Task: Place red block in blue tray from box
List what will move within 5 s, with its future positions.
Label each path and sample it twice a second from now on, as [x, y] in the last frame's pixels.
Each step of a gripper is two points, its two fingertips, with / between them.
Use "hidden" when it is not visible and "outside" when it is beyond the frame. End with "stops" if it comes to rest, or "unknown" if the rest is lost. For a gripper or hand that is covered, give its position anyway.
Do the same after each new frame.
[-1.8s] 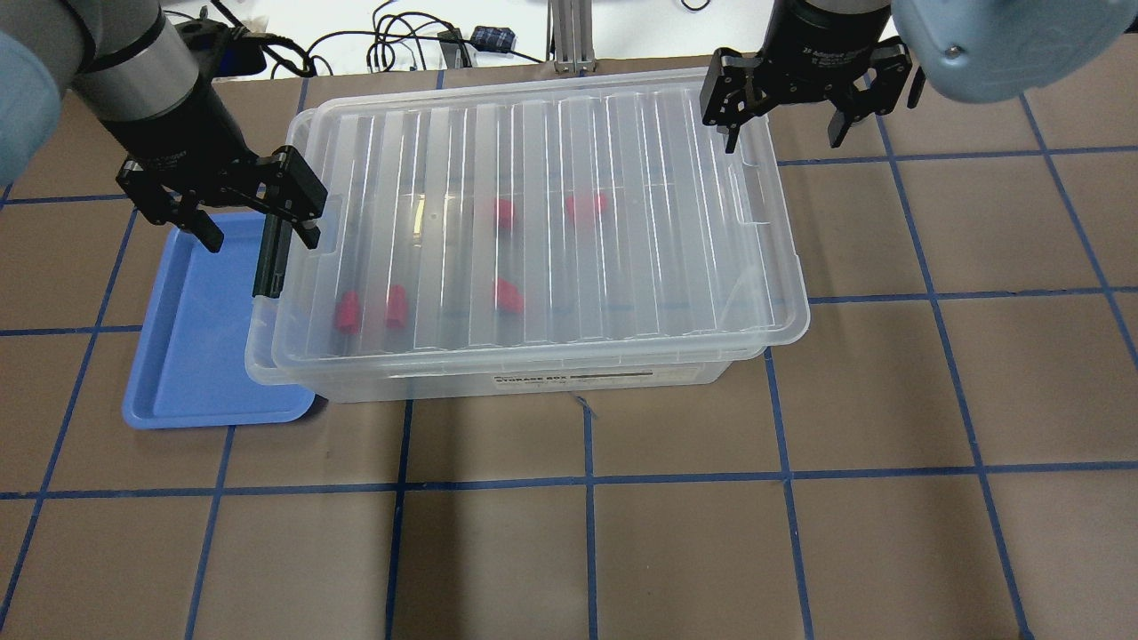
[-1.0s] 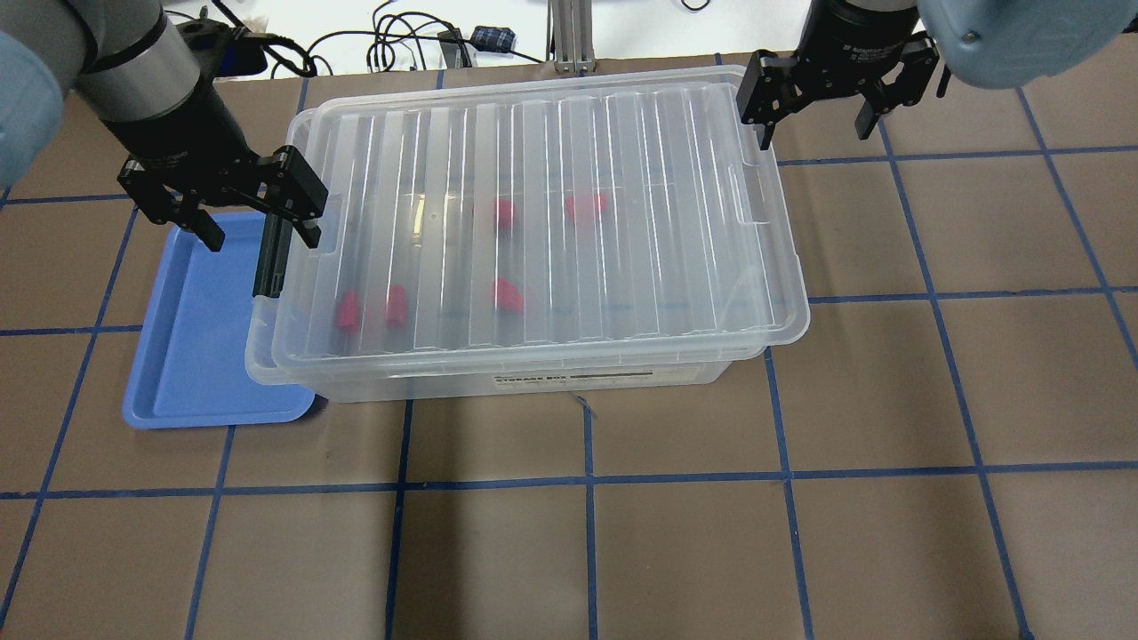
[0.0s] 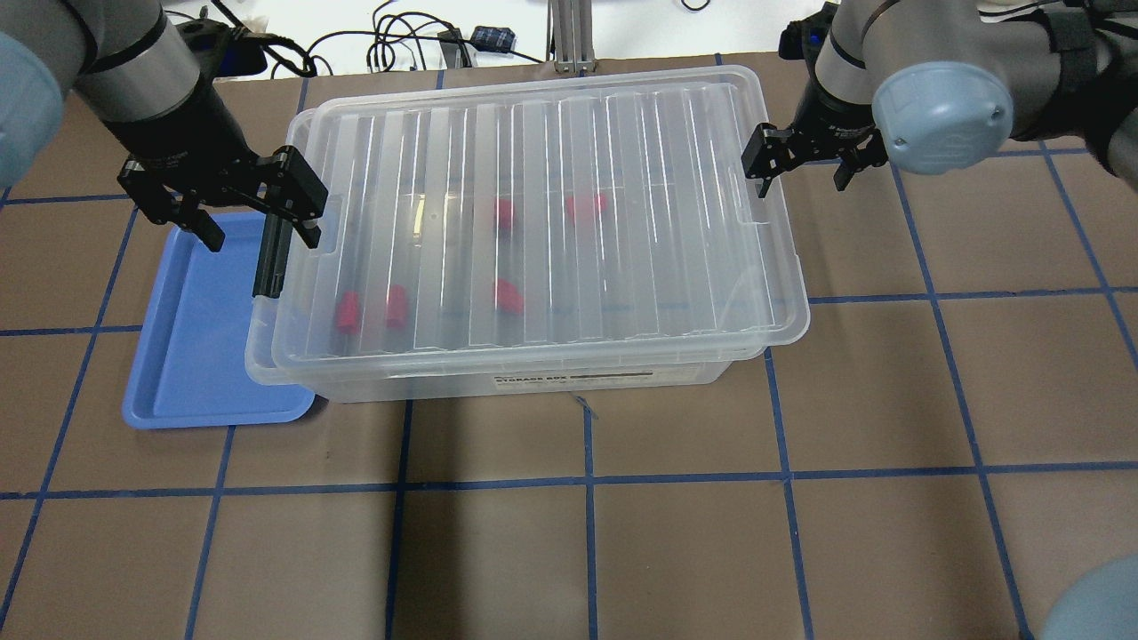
clear plastic box lid: [532, 217] [551, 214] [597, 211] [646, 208] [691, 206] [703, 206] stops
robot's left gripper: [226, 246]/[314, 242] [226, 246]/[314, 242] [227, 247]/[314, 243] [230, 242]/[316, 240] [239, 228]/[322, 226] [276, 244]/[351, 242] [315, 272]/[374, 271] [332, 286]/[385, 285] [348, 302]/[397, 301] [358, 309]/[405, 308] [365, 311]/[411, 310]
robot's right gripper: [762, 189]/[835, 184] [775, 192]/[847, 184] [843, 179]/[916, 175] [900, 179]/[974, 176] [920, 178]/[994, 174] [934, 179]/[1009, 176] [939, 161]/[1015, 158] [957, 104]/[1044, 103] [894, 101]/[993, 108] [793, 125]/[894, 133] [788, 130]/[888, 136]

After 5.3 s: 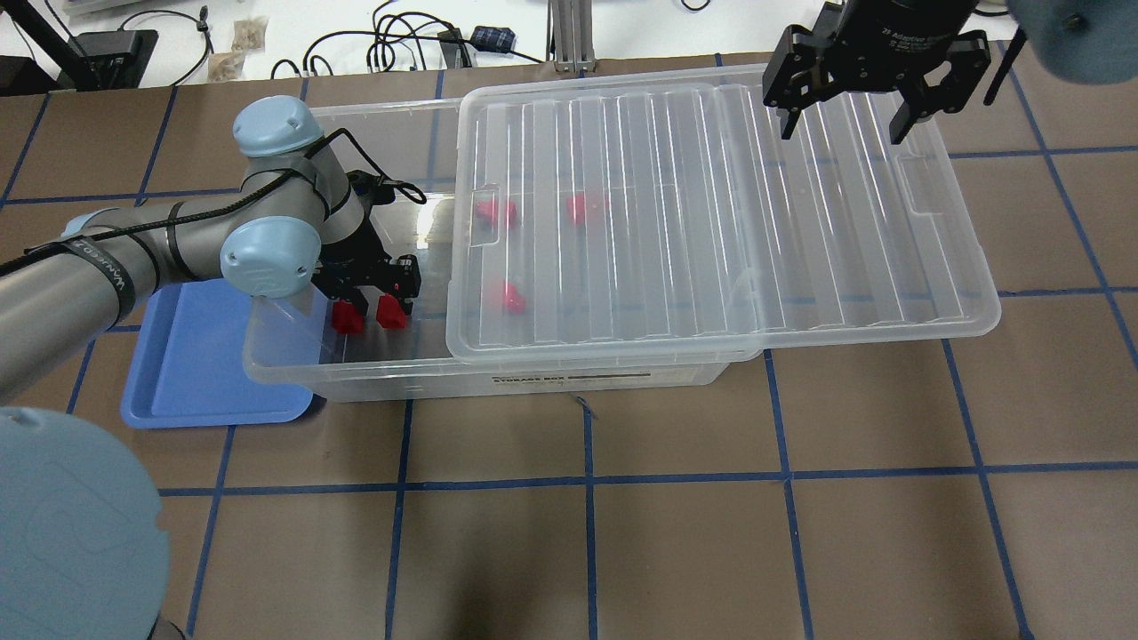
clear plastic box lid: [706, 206] [706, 206] [706, 206] [706, 206] [706, 206] [706, 206] [706, 206] [706, 206] [698, 207] [656, 210] [603, 213]
red block: [391, 309] [384, 307] [373, 280] [338, 227] [258, 191] [171, 211] [171, 250] [203, 292] [222, 310] [240, 320] [240, 320]
robot's left gripper: [368, 312]/[411, 311] [383, 313]/[400, 313] [373, 285]/[391, 285] [335, 230]/[355, 229] [263, 191]/[285, 189] [152, 215]/[172, 213] [166, 268]/[184, 266] [203, 305]/[219, 304] [214, 317]/[232, 316] [177, 303]/[231, 298] [122, 253]/[187, 249]
robot's right gripper: [788, 130]/[888, 136] [788, 131]/[888, 136] [788, 131]/[889, 136] [789, 131]/[889, 136] [788, 131]/[888, 136] [793, 130]/[893, 133] [961, 134]/[1056, 127] [999, 188]/[1079, 179] [958, 202]/[1032, 200] [914, 198]/[986, 198] [855, 198]/[926, 196]

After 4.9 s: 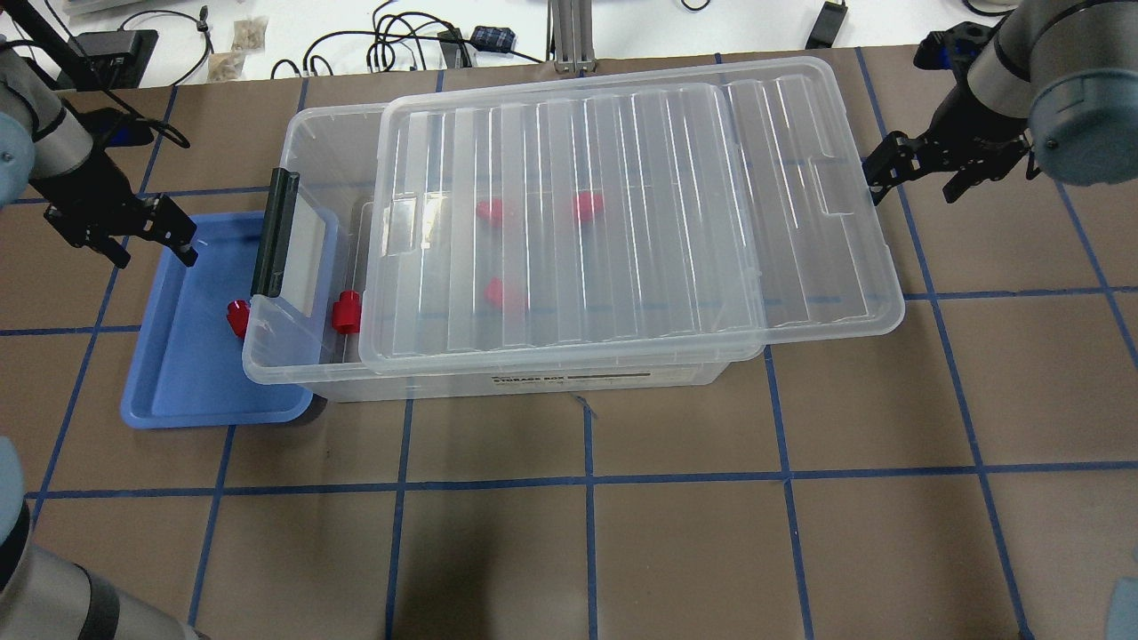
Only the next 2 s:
clear plastic box lid: [619, 212] [566, 215] [534, 217] stops
robot's left gripper: [136, 271]/[198, 269] [117, 211]/[193, 203] [171, 189]/[258, 179] [204, 204]/[294, 194] [230, 217]/[316, 206]
robot's right gripper: [875, 198]/[946, 196] [806, 199]/[878, 199] [783, 201]/[855, 201] [792, 174]/[868, 171] [805, 161]/[897, 161]

